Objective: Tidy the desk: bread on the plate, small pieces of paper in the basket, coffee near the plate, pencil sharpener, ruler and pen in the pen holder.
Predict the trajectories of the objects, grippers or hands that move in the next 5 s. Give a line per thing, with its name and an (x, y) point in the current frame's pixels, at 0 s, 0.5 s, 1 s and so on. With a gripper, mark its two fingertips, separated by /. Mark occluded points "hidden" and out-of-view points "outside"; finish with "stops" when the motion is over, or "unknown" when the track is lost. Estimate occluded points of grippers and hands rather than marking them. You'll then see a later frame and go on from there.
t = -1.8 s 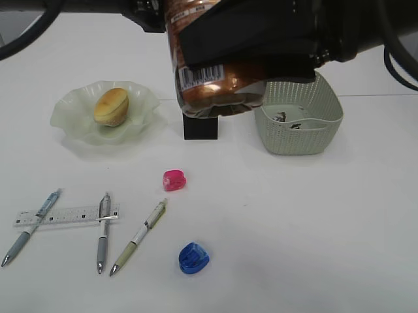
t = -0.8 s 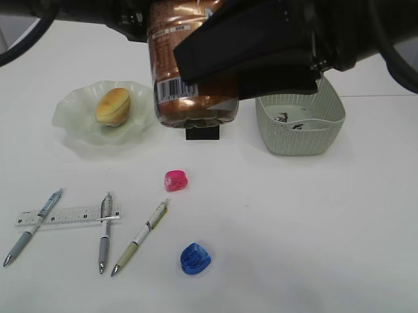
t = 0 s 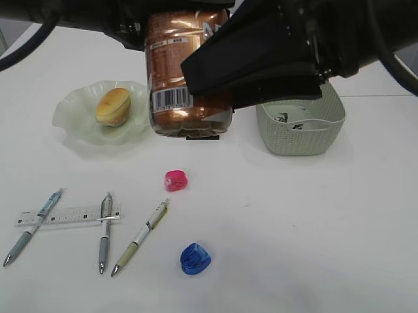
brown coffee bottle: (187, 55) (175, 60) (151, 67) (126, 73) (108, 86) (100, 94) (59, 103) (25, 112) (16, 108) (14, 95) (11, 103)
robot's left gripper: (222, 14)/outside (209, 23)/(213, 1) (187, 43)/(192, 26) (148, 53)/(153, 39) (141, 69)/(147, 58) (132, 86)/(139, 78) (84, 87)/(98, 85) (38, 104)/(56, 105) (19, 103)/(38, 104) (8, 80)/(26, 80) outside
robot's right gripper: (187, 84)/(217, 102) (188, 87)/(217, 105) (194, 99)/(226, 113) (268, 139)/(303, 128) (354, 119)/(396, 103) (395, 110)/outside (395, 111)/outside (401, 113)/outside (405, 115)/outside (406, 115)/outside (409, 114)/outside

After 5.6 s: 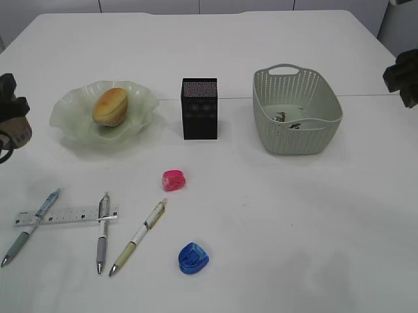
brown coffee bottle: (7, 112) (33, 117) (40, 128) (44, 132) (48, 135) (54, 134) (55, 134) (58, 136) stops
robot's left gripper: outside/(9, 78) (30, 96)/(46, 96) (36, 110)/(52, 110) (38, 115)/(54, 115) (48, 116)/(63, 117) (54, 114)/(69, 115) (54, 114)/(69, 116) (52, 114)/(72, 116) (50, 110)/(72, 112) (50, 110)/(72, 112) (43, 93)/(67, 96)
robot's right gripper: (408, 101)/outside (412, 93)/outside stops

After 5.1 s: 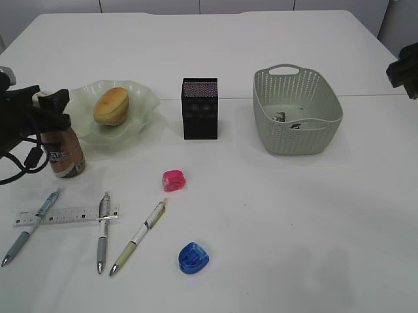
robot's left gripper: (42, 91)/(65, 94) (17, 62)/(44, 65) outside outside outside outside outside outside outside outside outside
robot's right gripper: (412, 92)/outside (413, 93)/outside outside (398, 141)/outside (368, 155)/(417, 149) (348, 160)/(396, 158) (311, 180)/(355, 176) (242, 233)/(279, 215) (193, 246)/(225, 222) (182, 252)/(213, 230) (172, 247)/(200, 224)

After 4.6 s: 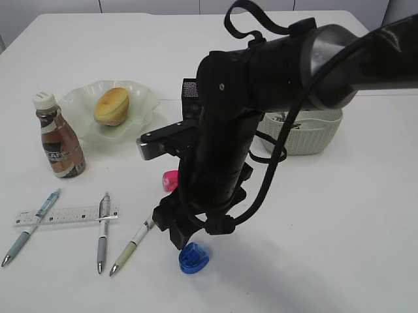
blue pencil sharpener: (194, 258) (194, 258) (194, 258) (194, 258) (194, 258) (194, 258) (195, 257) (197, 256) (179, 237) (166, 226) (165, 206)
robot's right gripper: (176, 247)/(207, 225) (175, 255)/(202, 231) (177, 258)/(205, 236) (175, 267)/(203, 243) (178, 269)/(206, 244) (180, 276)/(208, 252) (181, 274)/(205, 253) (185, 272)/(205, 256) (162, 250)/(183, 235) (151, 242)/(174, 228) (151, 216)/(175, 202)

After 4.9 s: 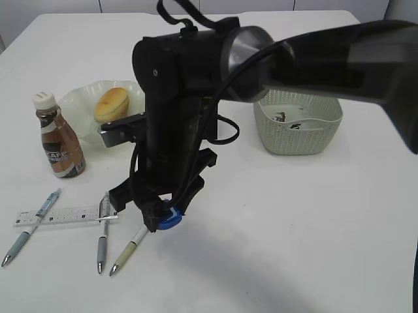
blue pencil sharpener: (166, 215) (162, 179) (163, 146) (186, 99) (191, 68) (195, 57) (201, 67) (211, 66) (205, 63) (199, 67) (199, 72)
robot's right gripper: (150, 228)/(173, 214) (151, 192)/(174, 178) (140, 162)/(164, 149) (169, 106)/(192, 97) (178, 68)/(200, 61) (182, 61)/(204, 52) (186, 72)/(206, 63) (204, 70)/(224, 63) (191, 64)/(209, 57) (180, 70)/(197, 64) (181, 80)/(198, 74)

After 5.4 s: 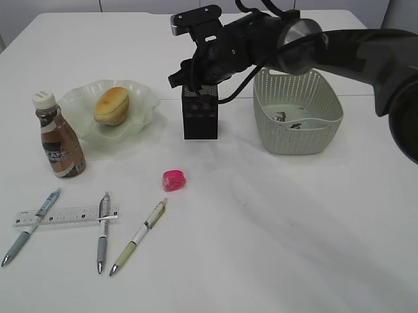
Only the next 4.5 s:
robot's right gripper: (186, 83)/(203, 76) (188, 82)/(205, 75) (188, 82)/(205, 75) (190, 82)/(208, 74) (186, 78)/(207, 69) (188, 81)/(209, 73) (193, 60)/(217, 55) (165, 72)/(191, 74) (115, 89)/(151, 91) (117, 90)/(153, 90)

